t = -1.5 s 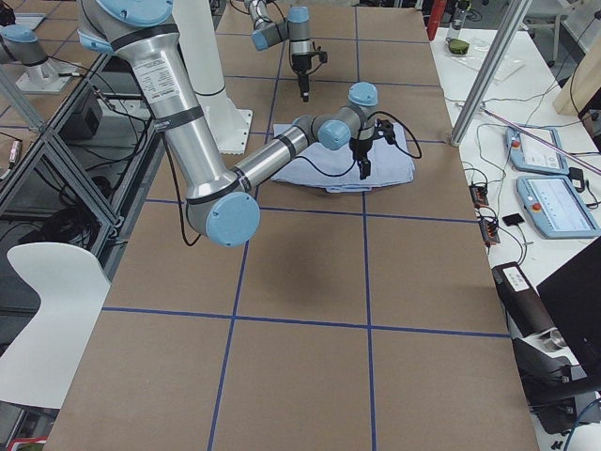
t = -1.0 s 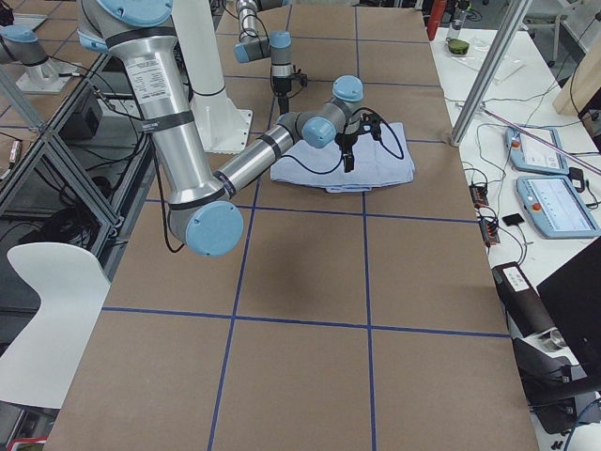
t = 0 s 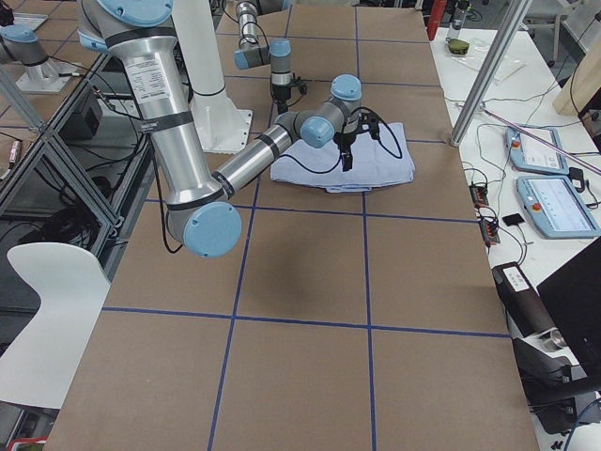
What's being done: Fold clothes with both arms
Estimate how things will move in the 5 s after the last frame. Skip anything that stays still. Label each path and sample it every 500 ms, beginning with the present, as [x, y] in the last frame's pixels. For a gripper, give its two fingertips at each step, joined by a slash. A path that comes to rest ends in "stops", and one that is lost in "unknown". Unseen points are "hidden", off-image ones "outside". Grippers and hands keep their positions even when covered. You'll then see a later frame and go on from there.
robot's right gripper: [341, 150]/[345, 170] [341, 150]/[345, 171] [341, 150]/[345, 171] [341, 150]/[345, 171] [340, 150]/[344, 171] [327, 141]/[325, 162] [311, 140]/[302, 158] [300, 146]/[288, 162] [293, 157]/[281, 172] [286, 160]/[275, 175] [284, 161]/[273, 175]

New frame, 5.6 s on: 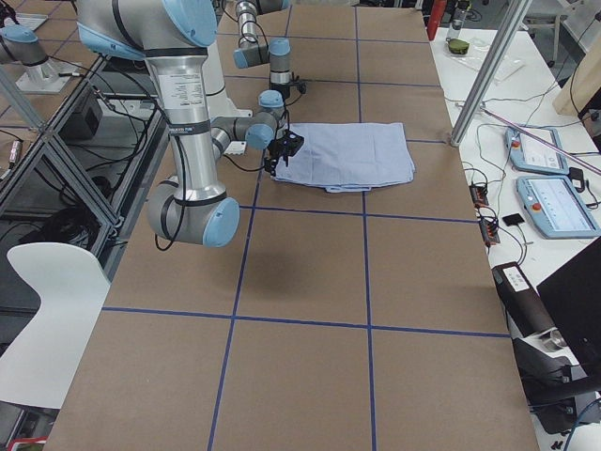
light blue striped shirt: [342, 155] [342, 155] [342, 155] [343, 155] [343, 155] [341, 151] [338, 148] [331, 145] [316, 143] [302, 140] [298, 139]
robot's left gripper: [281, 128]/[281, 128] [281, 128]/[281, 128] [281, 128]/[281, 128] [281, 128]/[281, 128] [281, 128]/[281, 128] [281, 126]/[281, 126] [276, 116]/[276, 116] [268, 99]/[268, 99] [257, 83]/[257, 83] [249, 73]/[249, 73] [259, 75]/[259, 75]
robot's right gripper: [285, 162]/[274, 176] [285, 162]/[274, 176] [286, 163]/[275, 176] [284, 168]/[280, 174] [284, 168]/[281, 172] [286, 165]/[285, 165] [283, 154]/[282, 154] [271, 141]/[271, 141] [250, 126]/[250, 126] [239, 114]/[238, 114] [269, 113]/[268, 114]

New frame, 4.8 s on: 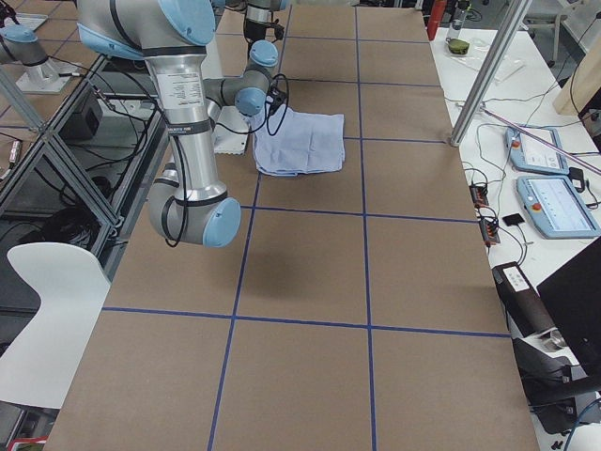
light blue striped shirt: [294, 139] [304, 138] [309, 139] [312, 139] [316, 140] stops
robot's left gripper: [250, 75]/[250, 75] [276, 73]/[276, 73] [303, 83]/[303, 83] [314, 94]/[314, 94] [320, 100]/[320, 100] [324, 102]/[324, 102] [336, 89]/[341, 94] [341, 78]/[346, 85] [352, 53]/[354, 60] [362, 19]/[360, 28] outside
robot's right gripper: [251, 114]/[251, 115] [287, 113]/[287, 114] [310, 121]/[309, 121] [323, 130]/[323, 130] [333, 137]/[333, 137] [335, 138]/[334, 141] [344, 129]/[338, 143] [351, 121]/[346, 140] [370, 146]/[371, 167] [372, 185]/[381, 207] [359, 238]/[369, 266]

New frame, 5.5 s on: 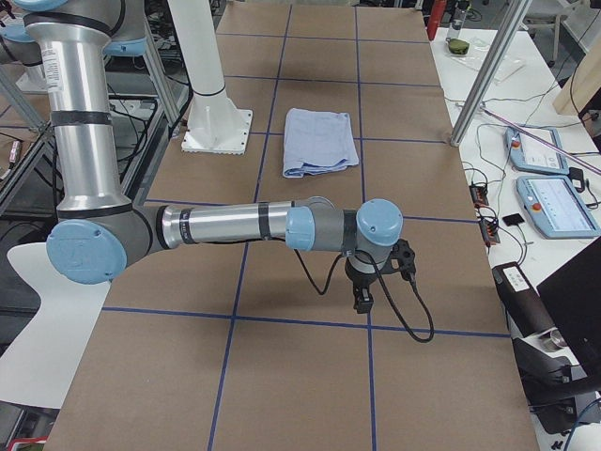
robot's right gripper: [351, 273]/[357, 306] [337, 287]/[341, 321] [331, 292]/[333, 326] [326, 294]/[327, 329] [315, 300]/[314, 334] [300, 296]/[298, 331] [300, 300]/[297, 334] [312, 309]/[309, 343] [316, 293]/[314, 327] [313, 282]/[310, 316] [312, 284]/[310, 318]

